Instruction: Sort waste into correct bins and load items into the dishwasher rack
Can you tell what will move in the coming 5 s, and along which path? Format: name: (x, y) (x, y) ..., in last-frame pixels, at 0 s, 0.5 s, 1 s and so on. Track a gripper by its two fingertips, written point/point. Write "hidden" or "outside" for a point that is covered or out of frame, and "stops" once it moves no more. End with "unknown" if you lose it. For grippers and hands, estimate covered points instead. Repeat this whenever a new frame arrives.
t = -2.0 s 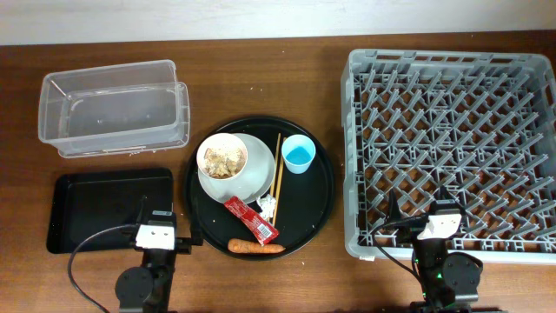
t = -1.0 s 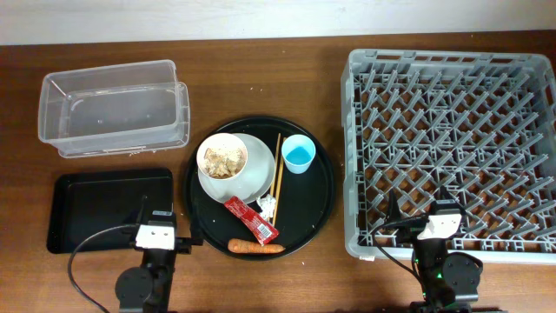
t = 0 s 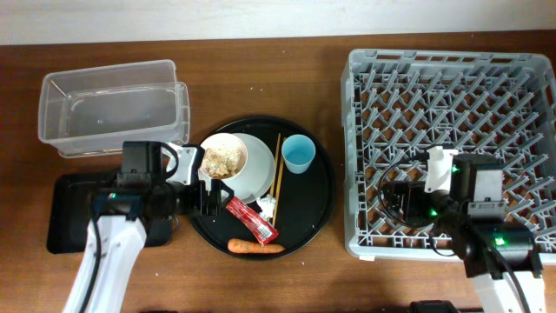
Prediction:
red snack wrapper: (251, 220) (254, 221) (248, 202) (203, 142) (159, 99) (160, 109) stops
robot's left gripper: (197, 194)/(232, 195) (233, 224)/(259, 226) (247, 220)/(247, 220) (169, 115)/(169, 115) (143, 117)/(173, 114) (250, 194)/(275, 203) (259, 209)/(280, 219) (264, 204)/(277, 211) (268, 202)/(268, 202) (210, 138)/(210, 138) (115, 101)/(153, 96)

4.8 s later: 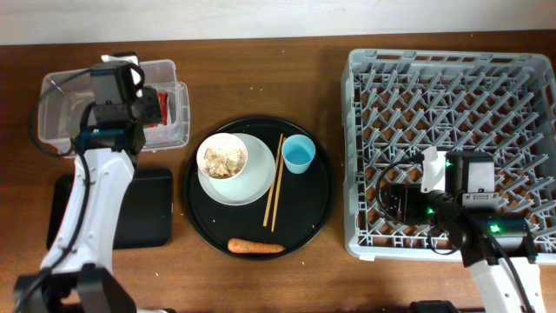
pale pink bowl: (222, 156) (222, 156) (222, 156) (222, 157) (220, 161) (206, 173) (161, 192) (136, 193) (130, 188) (125, 188) (116, 185)
rice and food scraps: (223, 162) (223, 162) (223, 162) (223, 162) (221, 167) (205, 178) (158, 197) (127, 211) (121, 221) stops
robot's left gripper: (134, 95)/(141, 94) (153, 107)/(175, 107) (211, 129)/(236, 134) (239, 158)/(262, 160) (247, 165)/(248, 165) (233, 175)/(233, 175) (173, 179)/(173, 179) (146, 174)/(146, 174) (131, 173)/(131, 173) (122, 175)/(122, 175) (116, 170)/(116, 170)

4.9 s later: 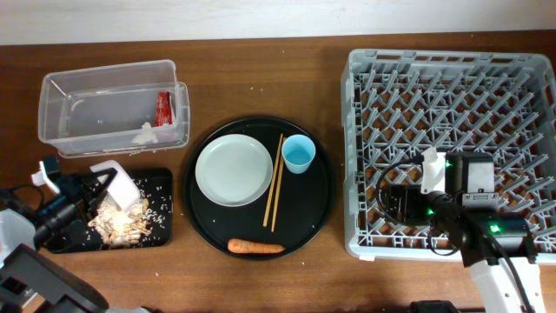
pale pink bowl: (116, 185) (116, 181) (115, 174) (113, 172) (114, 170) (134, 168) (205, 165) (236, 164) (240, 166) stops
light blue cup: (298, 154) (298, 154) (298, 154) (298, 154) (298, 154) (298, 154) (298, 154) (298, 154) (298, 154) (303, 157) (314, 143)
robot's left gripper: (116, 170)/(116, 170) (115, 170)/(115, 170) (109, 161)/(109, 161) (108, 160)/(108, 160) (107, 160)/(107, 160) (128, 154)/(128, 154) (235, 155)/(235, 155) (245, 170)/(258, 175) (271, 127)/(289, 135) (291, 152)/(291, 152) (283, 113)/(283, 113)
robot's right gripper: (383, 195)/(426, 195) (383, 195)/(426, 195) (383, 195)/(426, 195) (383, 195)/(426, 195) (383, 195)/(426, 195) (383, 195)/(426, 195) (383, 195)/(426, 195) (383, 195)/(426, 195) (383, 195)/(426, 195) (383, 194)/(426, 194) (341, 162)/(367, 147)

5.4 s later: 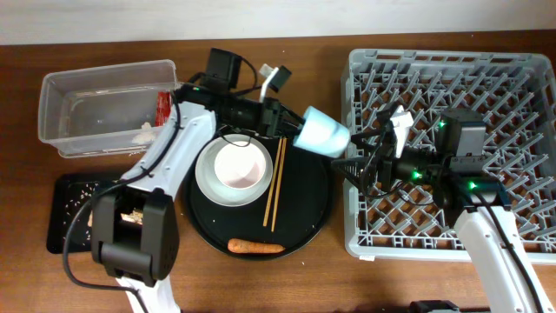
pale pink bowl: (240, 166) (240, 166) (240, 166) (240, 166) (240, 166) (240, 166) (240, 166) (240, 166) (244, 163) (268, 150) (281, 142)
light blue cup: (321, 133) (332, 142) (335, 141) (349, 139) (420, 149) (490, 191) (475, 208) stops
robot's left gripper: (311, 128)/(311, 128) (326, 139)/(326, 139) (326, 139)/(327, 139) (298, 141)/(305, 140) (209, 154)/(223, 153) (203, 154)/(219, 153) (201, 155)/(220, 154) (193, 161)/(216, 160) (167, 173)/(194, 169) (165, 172)/(193, 168) (164, 169)/(195, 163)
robot's right gripper: (334, 164)/(352, 140) (335, 166)/(345, 144) (336, 164)/(344, 146) (344, 160)/(357, 150) (420, 156)/(444, 158) (481, 189)/(503, 204) (447, 166)/(477, 194) (351, 145)/(385, 140) (258, 166)/(279, 159) (268, 169)/(268, 169) (397, 92)/(397, 92)

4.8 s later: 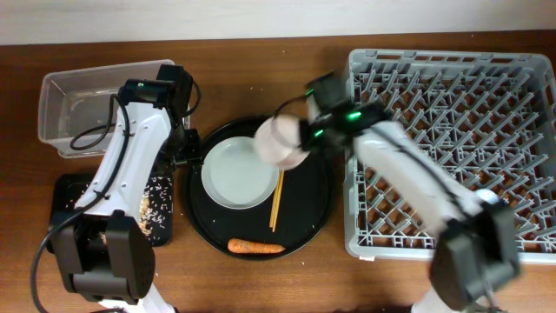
pale pink bowl: (281, 142) hidden (535, 116) (514, 110) (521, 111) (516, 111) (493, 109) (479, 107) stops
robot's right gripper: (308, 138)/(308, 138) (531, 91)/(531, 92) (550, 118)/(551, 118) (530, 113)/(530, 113) (539, 110)/(539, 110) (523, 111)/(523, 111) (482, 105)/(504, 108) (352, 108)/(386, 104) (270, 166)/(293, 162) (273, 181)/(283, 180) (278, 186)/(281, 186)

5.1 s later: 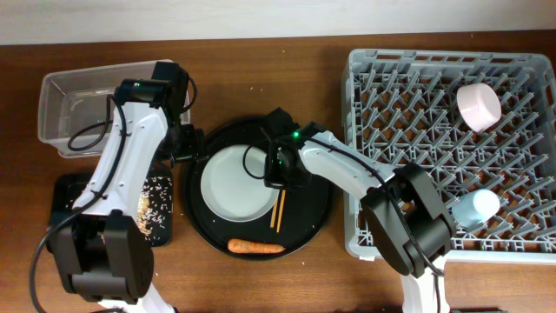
light grey plate: (240, 183) (251, 171) (377, 87) (452, 101) (444, 105) stops
wooden chopstick: (284, 185) (284, 185) (284, 185) (284, 185) (284, 185) (284, 185) (288, 186) (307, 188) (329, 187) (351, 185) (364, 184)
robot's right gripper: (277, 187)/(278, 187) (289, 168)/(290, 168) (438, 79)/(438, 79) (475, 96)/(475, 96) (405, 107)/(439, 109) (282, 175)/(307, 173) (287, 182)/(308, 182) (301, 184)/(306, 185) (294, 172)/(295, 172) (365, 155)/(366, 155) (332, 130)/(348, 129)

